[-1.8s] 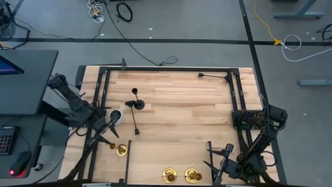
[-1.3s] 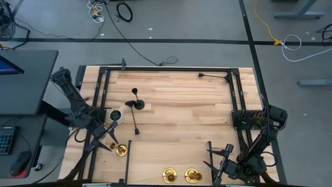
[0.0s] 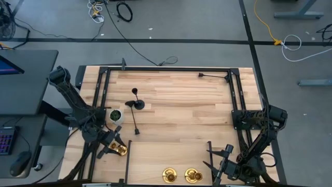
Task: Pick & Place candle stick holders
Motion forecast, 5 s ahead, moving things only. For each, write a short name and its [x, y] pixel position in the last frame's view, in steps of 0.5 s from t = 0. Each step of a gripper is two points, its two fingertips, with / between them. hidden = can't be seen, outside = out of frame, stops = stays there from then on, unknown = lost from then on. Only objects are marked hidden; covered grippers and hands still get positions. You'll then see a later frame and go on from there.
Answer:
gold candlestick holder: [119, 149] [119, 150] [118, 150] [116, 148] [114, 145] [125, 155] [136, 166] [143, 172] [144, 173] stops
robot's left gripper: [126, 148]/[121, 155] [125, 149]/[122, 155] [125, 151]/[125, 151] [122, 148]/[122, 149] [116, 142]/[115, 143] [124, 155]/[124, 155] [145, 170]/[145, 170] [150, 179]/[150, 179] [152, 177]/[152, 178] [154, 176]/[154, 178] [155, 176]/[155, 176]

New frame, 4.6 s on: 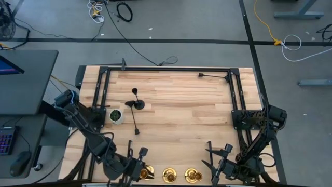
robot's left gripper: [154, 176]/[154, 178] [155, 176]/[154, 177] [154, 175]/[152, 181] [149, 166]/[147, 174] [141, 151]/[139, 159] [138, 141]/[137, 149] [123, 109]/[126, 115] [119, 103]/[123, 107] [122, 102]/[125, 105] [124, 100]/[127, 103] [130, 102]/[132, 104]

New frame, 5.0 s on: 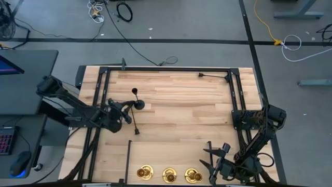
black candlestick holder: [137, 100] [137, 100] [137, 99] [138, 98] [138, 95] [138, 92] [138, 113] [139, 129] [141, 141] [142, 147] [144, 150]
black candlestick holder: [133, 116] [133, 116] [133, 116] [134, 116] [136, 115] [138, 114] [143, 113] [144, 113] [142, 114] [139, 114] [137, 115]
robot's left gripper: [130, 102]/[132, 104] [135, 97]/[138, 100] [138, 94]/[140, 97] [139, 94]/[140, 95] [140, 93]/[141, 94] [141, 88]/[141, 88] [143, 110]/[143, 111] [140, 128]/[140, 128] [144, 140]/[143, 141] [149, 149]/[149, 149] [149, 154]/[148, 154]

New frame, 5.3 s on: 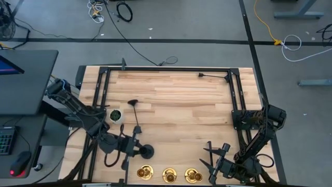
black candlestick holder: [135, 115] [140, 114] [142, 113] [143, 113] [139, 114] [136, 115] [137, 114] [141, 114] [144, 113] [143, 113] [141, 114]
robot's left gripper: [150, 152]/[150, 152] [150, 151]/[149, 154] [148, 152]/[147, 154] [149, 145]/[148, 154] [142, 135]/[140, 145] [132, 98]/[134, 106] [130, 91]/[129, 98] [140, 95]/[134, 99] [145, 104]/[139, 107] [145, 110]/[139, 112] [141, 112]/[141, 112]
robot's right gripper: [199, 158]/[203, 148] [199, 158]/[203, 148] [199, 158]/[203, 148] [199, 158]/[203, 148] [199, 158]/[203, 148] [199, 158]/[203, 148] [196, 155]/[201, 146] [196, 139]/[202, 130] [196, 132]/[201, 123] stops

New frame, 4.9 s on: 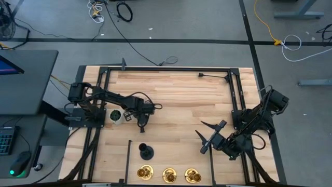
black candlestick holder: [141, 114] [143, 115] [146, 101] [149, 92] [159, 101] [162, 108] [165, 115] [167, 114] [167, 114] [168, 120] [169, 127]
robot's left gripper: [142, 111]/[140, 112] [141, 112]/[141, 112] [146, 98]/[146, 99] [154, 92]/[154, 92] [165, 102]/[165, 102] [169, 116]/[169, 116] [171, 116]/[171, 116] [173, 115]/[172, 116] [173, 115]/[172, 116] [172, 116]/[172, 118] [167, 109]/[165, 116]
robot's right gripper: [195, 129]/[201, 121] [195, 129]/[201, 121] [195, 129]/[201, 121] [196, 127]/[202, 120] [188, 126]/[194, 116] [175, 121]/[178, 112] [168, 118]/[170, 110] [164, 116]/[166, 108] [164, 110]/[164, 110] [164, 110]/[164, 110] [164, 113]/[164, 113]

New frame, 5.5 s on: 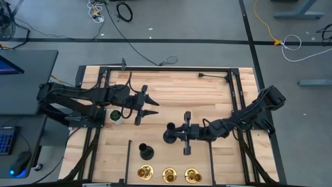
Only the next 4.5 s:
black candlestick holder: [170, 134] [172, 146] [173, 152] stops
robot's right gripper: [167, 131]/[167, 131] [169, 145]/[169, 145] [171, 151]/[171, 151] [169, 151]/[169, 151] [169, 153]/[169, 152] [170, 154]/[169, 150] [174, 150]/[174, 142] [179, 147]/[181, 138] [196, 120]/[202, 113] [210, 98]/[217, 93]

